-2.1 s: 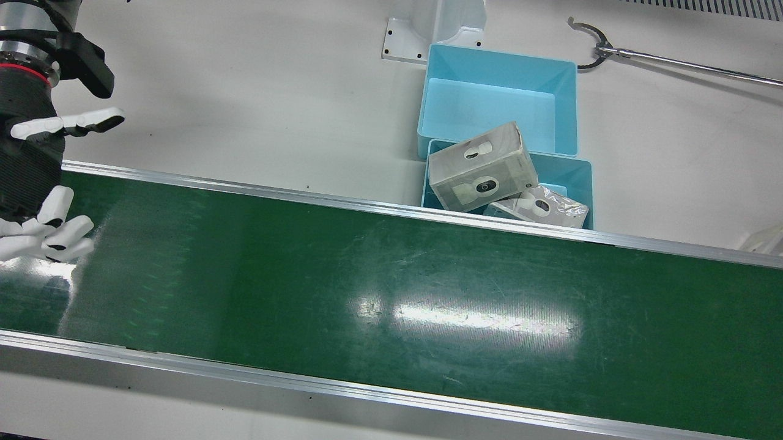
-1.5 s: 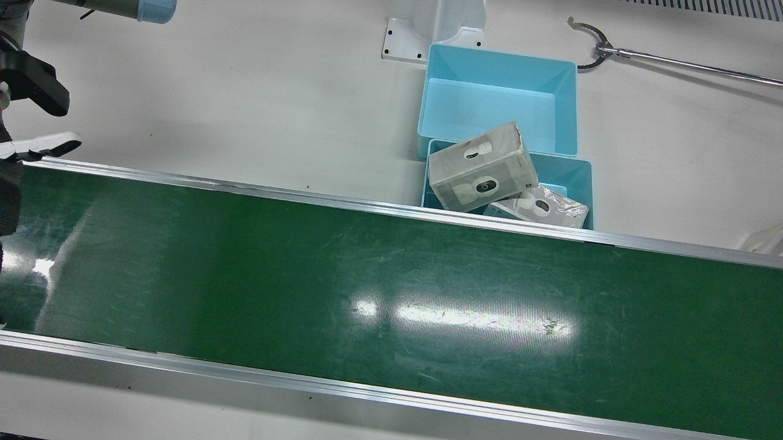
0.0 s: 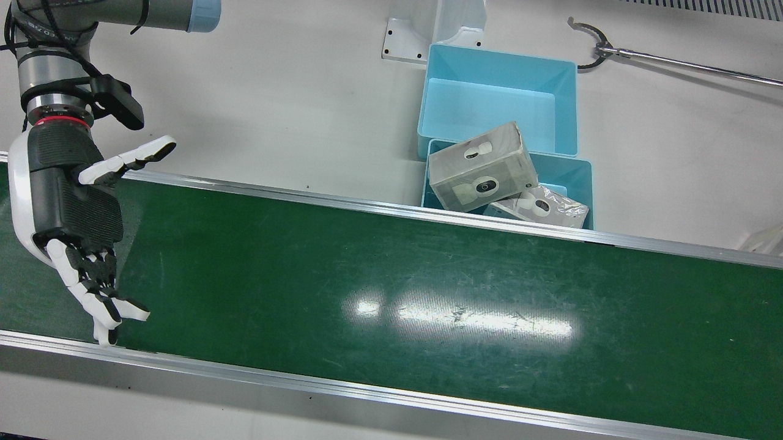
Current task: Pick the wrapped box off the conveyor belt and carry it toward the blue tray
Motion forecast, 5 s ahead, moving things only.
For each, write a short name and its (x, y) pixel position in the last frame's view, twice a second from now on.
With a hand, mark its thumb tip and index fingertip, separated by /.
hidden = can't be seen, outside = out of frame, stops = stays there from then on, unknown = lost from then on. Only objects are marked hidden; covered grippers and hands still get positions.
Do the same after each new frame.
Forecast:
plastic-wrapped white box: hidden hidden hidden hidden hidden (782, 339) (774, 334) (763, 329) (745, 324) (719, 319) (694, 315)
five-fingered robot hand: (174, 143)/(148, 315) (174, 143)/(148, 315) (175, 145)/(147, 314) (176, 145)/(150, 314) (176, 144)/(154, 313) (177, 143)/(158, 313) (183, 151)/(160, 314) (191, 161)/(162, 316) (207, 164)/(175, 312) (230, 163)/(197, 304) (233, 161)/(196, 303)

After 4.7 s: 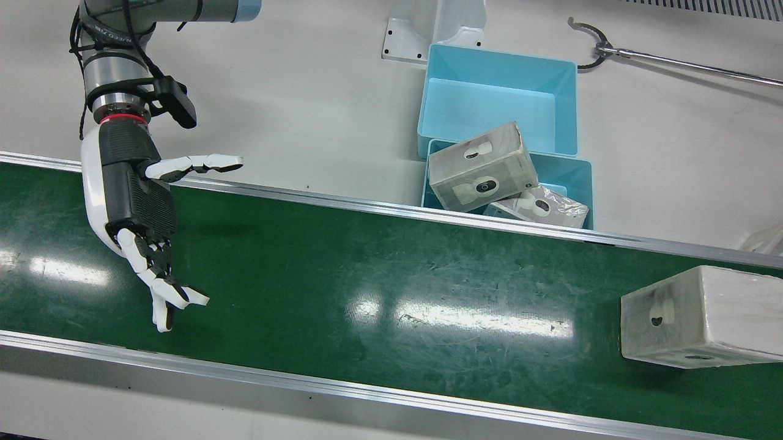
plastic-wrapped white box: (707, 317) (683, 313) (657, 309) (628, 306) (597, 302) (558, 297) (523, 292) (491, 287) (458, 282) (424, 277) (387, 272)
five-fingered robot hand: (241, 163)/(207, 301) (227, 160)/(187, 305) (210, 157)/(166, 309) (189, 155)/(143, 313) (177, 154)/(133, 316) (211, 163)/(178, 319) (241, 167)/(214, 317) (266, 167)/(243, 312) (288, 173)/(265, 313) (306, 183)/(283, 319) (334, 190)/(308, 324)

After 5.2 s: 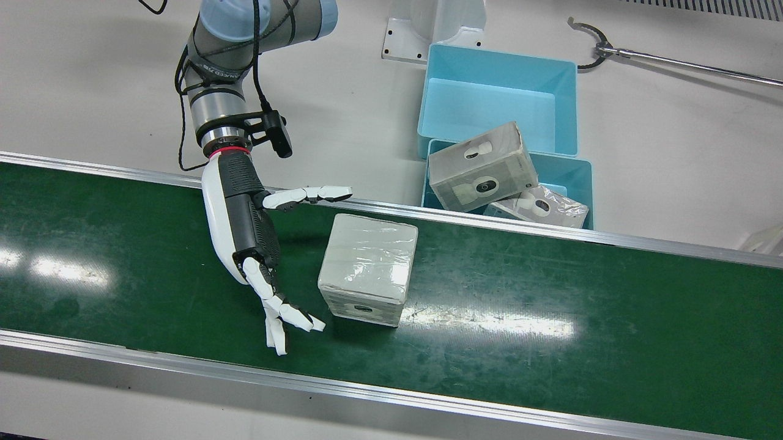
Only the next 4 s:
plastic-wrapped white box: (368, 270) (352, 268) (363, 223) (374, 177) (415, 145) (463, 116) (464, 135) (464, 156) (464, 156)
wrapped white box with oval markings: (482, 167) (482, 167) (482, 167) (482, 167) (482, 167) (482, 167) (464, 179) (446, 191) (445, 192)
five-fingered robot hand: (351, 193)/(323, 326) (357, 200)/(329, 331) (376, 161)/(349, 285) (395, 121)/(370, 239) (434, 91)/(410, 205) (478, 63)/(456, 175) (471, 68)/(458, 190) (463, 74)/(459, 207) (430, 70)/(420, 166)

